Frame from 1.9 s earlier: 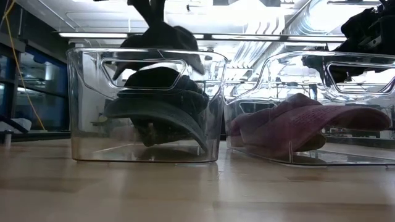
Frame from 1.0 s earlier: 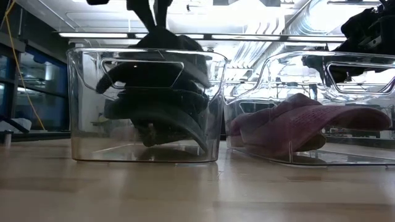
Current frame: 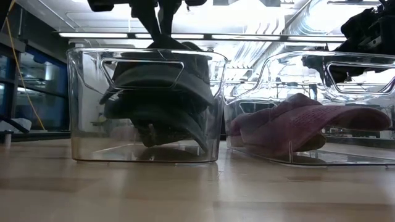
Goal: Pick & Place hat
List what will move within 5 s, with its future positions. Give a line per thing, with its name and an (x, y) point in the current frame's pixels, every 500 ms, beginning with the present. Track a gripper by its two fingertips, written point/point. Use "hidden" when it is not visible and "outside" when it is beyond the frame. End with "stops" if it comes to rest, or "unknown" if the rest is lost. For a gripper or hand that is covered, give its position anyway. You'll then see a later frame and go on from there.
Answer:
dark green cap: (159, 70) (158, 99) (161, 102) (162, 104) (162, 106) stops
clear plastic bin: (146, 105) (146, 105) (152, 105) (156, 105) (159, 105) stops
robot's left gripper: (164, 53)/(164, 53) (169, 73)/(169, 73) (172, 78)/(172, 78) (169, 95)/(169, 95) (172, 96)/(170, 96) (178, 95)/(160, 93) (181, 55)/(173, 51) (168, 47)/(168, 46) (168, 46)/(168, 46) (179, 31)/(179, 31) (175, 43)/(175, 43)

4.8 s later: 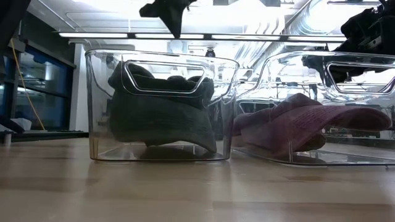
robot's left gripper: (177, 39)/(177, 39) (167, 44)/(167, 44) (159, 32)/(159, 32) (152, 62)/(152, 62) (143, 70)/(143, 70) (128, 85)/(128, 85) (126, 81)/(126, 81) (115, 85)/(123, 81) (113, 87)/(123, 82) (140, 80)/(149, 73) (147, 100)/(157, 94)

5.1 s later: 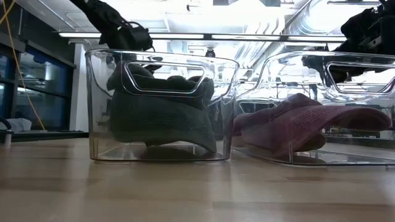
maroon cap: hidden hidden hidden hidden hidden hidden hidden hidden (196, 78) (223, 61) (238, 49)
robot's left gripper: (144, 101)/(154, 96) (142, 102)/(152, 98) (143, 107)/(154, 108) (136, 121)/(147, 124) (136, 122)/(146, 124) (139, 124)/(143, 124) (143, 121)/(143, 121) (158, 95)/(158, 95) (184, 75)/(184, 75) (207, 65)/(207, 65) (221, 55)/(221, 55)
robot's right gripper: (306, 63)/(305, 63) (306, 63)/(305, 63) (306, 63)/(305, 63) (306, 63)/(305, 63) (306, 63)/(305, 63) (306, 63)/(305, 63) (306, 63)/(305, 63) (306, 63)/(305, 63) (305, 62)/(305, 62) (305, 55)/(305, 55) (301, 45)/(301, 46)

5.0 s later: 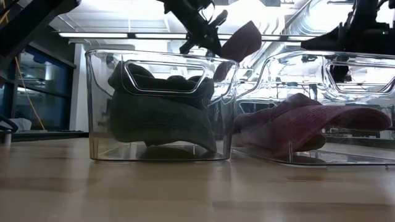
maroon cap: (238, 49) (238, 50) (240, 48) (242, 46) (244, 45) (245, 44) (245, 44) (245, 54) (246, 69) (251, 64) (264, 52)
robot's left gripper: (221, 55)/(221, 55) (221, 55)/(221, 55) (222, 55)/(222, 55) (227, 52)/(227, 52) (228, 51)/(228, 51) (229, 49)/(229, 49) (230, 49)/(230, 49) (228, 51)/(231, 47) (224, 55)/(234, 44) (203, 51)/(213, 41) (200, 39)/(208, 27)
robot's right gripper: (301, 45)/(301, 46) (298, 37)/(298, 40) (286, 26)/(288, 46) (258, 27)/(263, 46) (243, 34)/(248, 52) (242, 36)/(247, 49) (244, 43)/(244, 43) (244, 43)/(244, 43) (245, 45)/(245, 45) (246, 39)/(246, 39) (259, 5)/(259, 5)

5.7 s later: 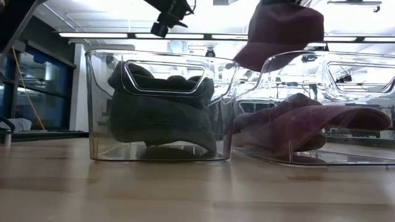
maroon cap: (281, 35) (281, 35) (286, 37) (291, 29) (296, 31) (300, 36) (303, 42) (300, 54) (303, 68) (301, 85) (299, 97)
robot's left gripper: (187, 26)/(193, 15) outside outside (155, 39)/(159, 25) (153, 49)/(156, 38) (151, 55)/(152, 45) (139, 63)/(139, 53) (138, 67)/(137, 58) (137, 74)/(136, 64) (137, 73)/(136, 64) (131, 83)/(131, 74)
robot's right gripper: (262, 4)/(262, 4) (264, 1)/(264, 1) (271, 3)/(271, 3) outside outside outside outside (297, 3)/(297, 3) (301, 17)/(301, 17) (280, 52)/(280, 52) (272, 76)/(272, 76)

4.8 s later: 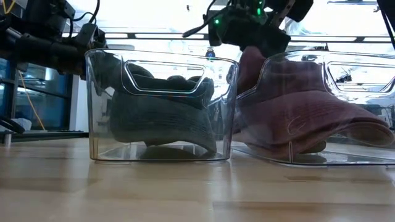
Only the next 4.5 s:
maroon cap: (299, 96) (299, 99) (299, 99) (299, 99) (295, 103) (293, 106) (291, 108) stops
robot's left gripper: (136, 76)/(136, 68) (128, 74)/(126, 64) (118, 54)/(114, 42) (101, 52)/(93, 38) (99, 51)/(90, 37) (99, 58)/(91, 44) stops
robot's right gripper: (270, 67)/(270, 67) (276, 80)/(276, 80) (272, 78)/(272, 78) (270, 78)/(270, 78) (266, 87)/(266, 87) (255, 101)/(255, 101) (262, 101)/(257, 104) (276, 94)/(256, 104) (274, 66)/(258, 79) (271, 64)/(270, 65)

